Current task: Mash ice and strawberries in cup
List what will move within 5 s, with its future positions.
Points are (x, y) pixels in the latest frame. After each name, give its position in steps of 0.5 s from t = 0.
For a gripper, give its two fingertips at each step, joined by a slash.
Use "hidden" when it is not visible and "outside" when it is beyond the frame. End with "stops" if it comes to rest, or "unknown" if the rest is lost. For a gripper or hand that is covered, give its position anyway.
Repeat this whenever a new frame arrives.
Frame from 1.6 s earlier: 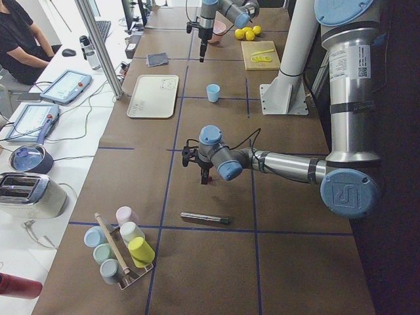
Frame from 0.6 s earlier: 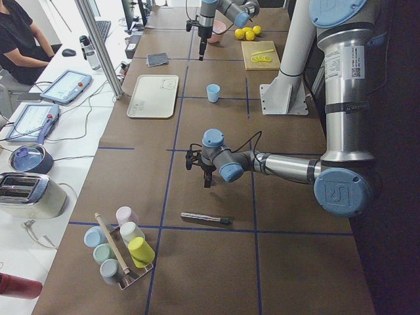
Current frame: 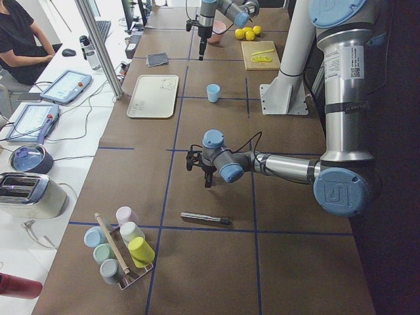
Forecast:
robot's left gripper: (207, 187)/(208, 172) (207, 183)/(208, 176) (208, 170)/(209, 164) (207, 128)/(207, 123) (219, 91)/(218, 87) (217, 82)/(216, 78) (214, 84)/(213, 81) (213, 86)/(212, 82) (212, 87)/(211, 83) (213, 89)/(210, 78) (211, 92)/(209, 81)
robot's right gripper: (201, 61)/(203, 54) (201, 61)/(203, 54) (201, 51)/(202, 45) (198, 32)/(198, 25) (199, 14)/(196, 8) (206, 8)/(203, 3) stops

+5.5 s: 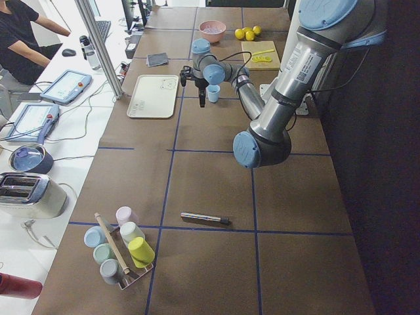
robot's left gripper: (202, 107)/(202, 95) (197, 137)/(199, 123) (197, 170)/(201, 153) (202, 198)/(206, 179) (196, 219)/(200, 200) (188, 224)/(192, 205) (187, 224)/(190, 205) (189, 225)/(192, 206) (189, 226)/(193, 207) (190, 223)/(192, 212) (190, 223)/(192, 212)

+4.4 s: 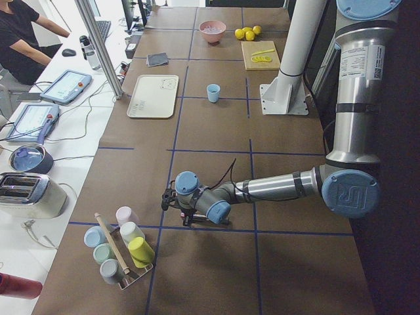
steel muddler with black tip: (205, 218) (205, 218) (205, 218) (200, 207) (190, 178) (177, 141) (182, 108) (190, 81) (204, 74) (208, 70) (208, 68)
robot's left gripper: (189, 224)/(192, 211) (190, 223)/(192, 212) (190, 222)/(192, 212) (188, 215)/(189, 209) (172, 179)/(174, 173) (161, 137)/(164, 132) (165, 97)/(168, 92) (177, 73)/(180, 68) (195, 65)/(197, 60) (202, 67)/(204, 63) (202, 56)/(205, 52)

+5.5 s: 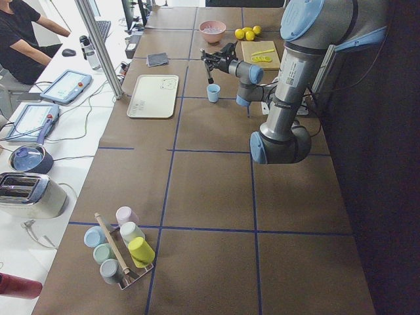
steel muddler with black tip: (207, 66) (207, 69) (208, 72) (209, 74) (209, 76) (210, 77) (211, 77) (210, 75) (202, 68) (195, 61) (188, 66)
robot's left gripper: (201, 58)/(205, 55) (201, 65)/(204, 62) (202, 65)/(205, 62) (202, 66)/(205, 63) (204, 68)/(207, 65) (204, 70)/(207, 67) (204, 72)/(207, 69) (204, 65)/(208, 62) (205, 51)/(209, 48) (194, 39)/(198, 36) (173, 56)/(176, 52)

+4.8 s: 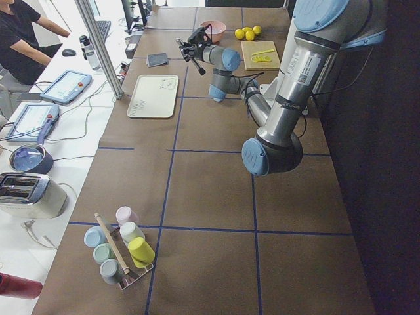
steel muddler with black tip: (190, 56) (184, 83) (179, 109) (189, 146) (193, 175) (195, 199) (196, 205) (197, 210) (200, 213) stops
robot's left gripper: (180, 49)/(184, 45) (165, 72)/(167, 67) (166, 111)/(166, 105) (176, 151)/(175, 145) (181, 187)/(181, 181) (180, 204)/(181, 198) (181, 211)/(182, 206) (182, 214)/(183, 208) (184, 215)/(186, 206) (184, 216)/(187, 199) (185, 206)/(189, 188)

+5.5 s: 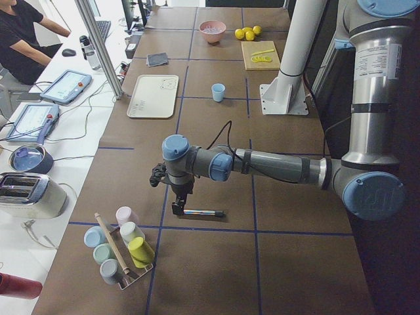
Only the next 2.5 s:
robot's left gripper: (182, 214)/(190, 195) (186, 227)/(193, 204) (192, 234)/(197, 211) stops

